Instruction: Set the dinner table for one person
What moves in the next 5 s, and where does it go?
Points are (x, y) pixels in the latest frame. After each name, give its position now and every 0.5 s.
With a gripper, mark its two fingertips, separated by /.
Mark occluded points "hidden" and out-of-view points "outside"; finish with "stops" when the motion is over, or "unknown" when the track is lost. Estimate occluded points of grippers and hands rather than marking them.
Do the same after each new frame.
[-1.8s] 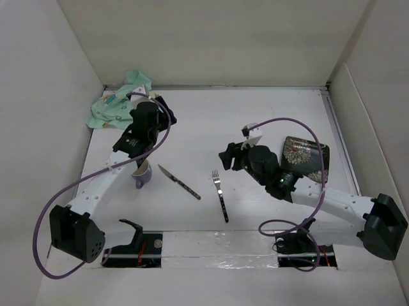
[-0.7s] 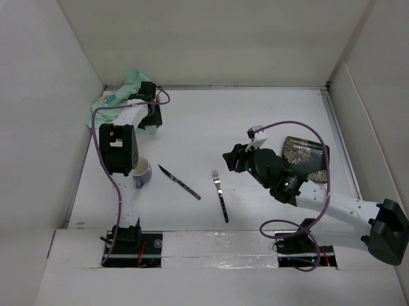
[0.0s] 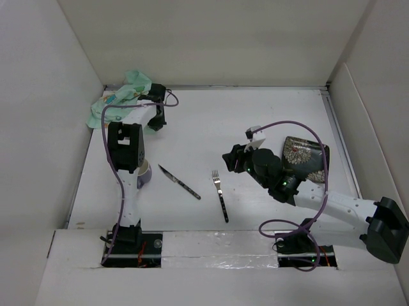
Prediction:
green cartoon placemat: (125, 106) (172, 120) (209, 131) (210, 131) (210, 131) (210, 131) (214, 128) (226, 122) (228, 125) stops
robot's left gripper: (156, 129)/(158, 129) (219, 107)/(221, 107) (217, 113)/(229, 112) (181, 93)/(196, 90) (192, 105)/(205, 102) (200, 105)/(201, 105) (183, 89)/(185, 89) (181, 94)/(189, 92) (199, 107)/(207, 104) (198, 100)/(206, 98) (196, 100)/(205, 96)
robot's right gripper: (223, 155)/(231, 152) (225, 154)/(233, 152) (228, 151)/(228, 151) (239, 144)/(249, 146) (237, 141)/(246, 143) (241, 143)/(241, 143) (246, 126)/(246, 126) (255, 103)/(255, 103) (255, 112)/(255, 112) stops

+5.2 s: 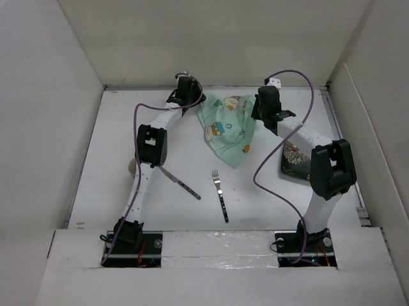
green cartoon placemat: (228, 127) (229, 128) (225, 105) (231, 103) (221, 118) (221, 118) (221, 118) (221, 118) (218, 119) (215, 120) (215, 120)
robot's left gripper: (199, 99)/(205, 96) (200, 101)/(201, 101) (166, 48)/(168, 47) (179, 108)/(181, 107) (180, 127)/(192, 123) (161, 145)/(172, 140) (155, 150)/(166, 144) (161, 144)/(166, 142) (162, 142)/(163, 142) (154, 146)/(160, 143) (173, 114)/(177, 113)
robot's right gripper: (256, 110)/(256, 110) (259, 108)/(259, 108) (271, 70)/(271, 70) (264, 74)/(264, 74) (272, 97)/(273, 98) (259, 121)/(264, 123) (241, 137)/(248, 138) (233, 139)/(239, 140) (236, 134)/(242, 135) (236, 143)/(242, 143) (263, 143)/(263, 143)

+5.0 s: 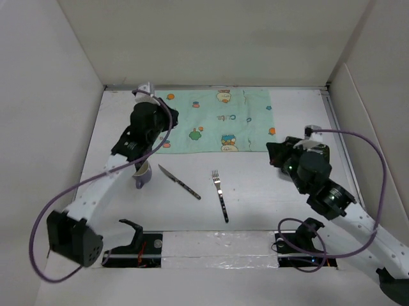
black floral square plate: (305, 159) (305, 159) (305, 159) (305, 159) (301, 159) (300, 156) (300, 152) (241, 124) (213, 112) (204, 116) (204, 119)
robot's left gripper: (174, 113)/(177, 112) (160, 134)/(169, 137) (156, 150)/(167, 155) (150, 149)/(162, 152) (149, 149)/(161, 152) (148, 148)/(160, 151) (152, 148)/(164, 150) (145, 145)/(158, 146) stops
robot's right gripper: (267, 142)/(267, 142) (323, 156)/(331, 166) (328, 159)/(338, 173) (321, 159)/(328, 168) (316, 166)/(322, 175) (311, 169)/(311, 169) (322, 168)/(322, 168) (268, 119)/(268, 119) (231, 115)/(231, 115) (221, 119)/(221, 119) (219, 121)/(222, 123)

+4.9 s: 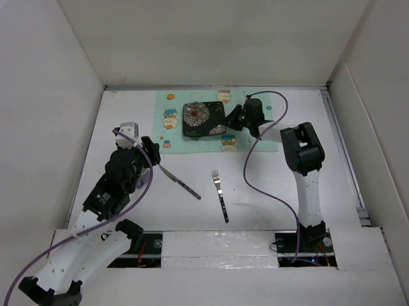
purple mug: (141, 171) (141, 171) (141, 171) (141, 171) (141, 171) (142, 170) (142, 167) (150, 154) (228, 85) (255, 89) (260, 90)
robot's left gripper: (145, 145)/(158, 144) (143, 145)/(156, 143) (126, 144)/(129, 143) (113, 148)/(124, 143) (114, 149)/(125, 144) (116, 149)/(127, 144) (117, 148)/(128, 144) (118, 147)/(130, 143) (121, 146)/(133, 143) stops
robot's right gripper: (220, 122)/(221, 123) (224, 117)/(229, 120) (178, 158)/(183, 155) (143, 182)/(159, 168) (134, 188)/(152, 176) (151, 182)/(161, 176) (149, 176)/(154, 174) (154, 169)/(156, 167) (245, 91)/(246, 92) (257, 98)/(259, 98) (260, 97)/(261, 98)

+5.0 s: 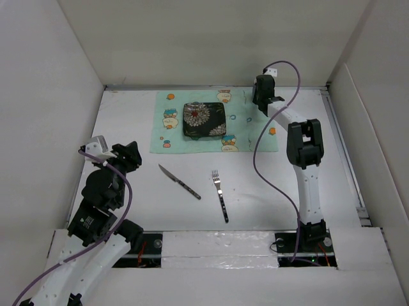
dark-handled knife: (180, 182) (180, 182) (180, 182) (180, 182) (180, 181) (183, 174) (214, 133) (235, 114) (241, 117) stops
robot's left gripper: (123, 145)/(135, 141) (123, 145)/(135, 141) (123, 145)/(126, 144) (119, 147)/(128, 144) (119, 147)/(128, 144) (119, 147)/(128, 144) (119, 147)/(128, 144) (119, 147)/(128, 143) (121, 146)/(130, 143) (135, 144)/(143, 141) (197, 159)/(202, 159)
robot's right gripper: (260, 97)/(261, 98) (260, 89)/(271, 92) (225, 122)/(225, 122) (186, 186)/(195, 180) (183, 186)/(187, 183) (188, 183)/(188, 183) (224, 118)/(224, 118) (237, 119)/(237, 119) (242, 122)/(242, 122) (241, 118)/(250, 119) (254, 143)/(255, 143)

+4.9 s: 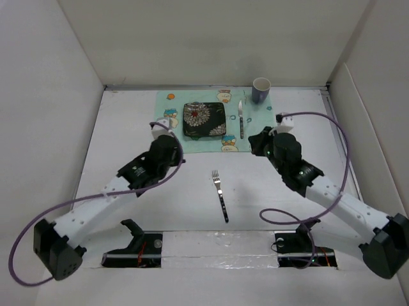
dark-handled fork: (220, 196) (220, 196) (220, 196) (219, 196) (201, 157) (173, 119) (171, 115) (169, 117) stops
robot's left gripper: (180, 151)/(182, 151) (219, 187)/(229, 186) (217, 202)/(227, 200) (217, 200)/(221, 199) (200, 164)/(203, 164) (157, 106)/(161, 105) (169, 117)/(172, 117) (167, 118)/(170, 118) (168, 118)/(170, 118) (168, 121)/(172, 121) (152, 99)/(175, 96)
robot's right gripper: (250, 136)/(250, 136) (274, 137)/(280, 139) (270, 142)/(276, 142) (267, 144)/(273, 144) (260, 146)/(266, 147) (240, 158)/(243, 157) (237, 158)/(244, 157) (237, 159)/(244, 159) stops

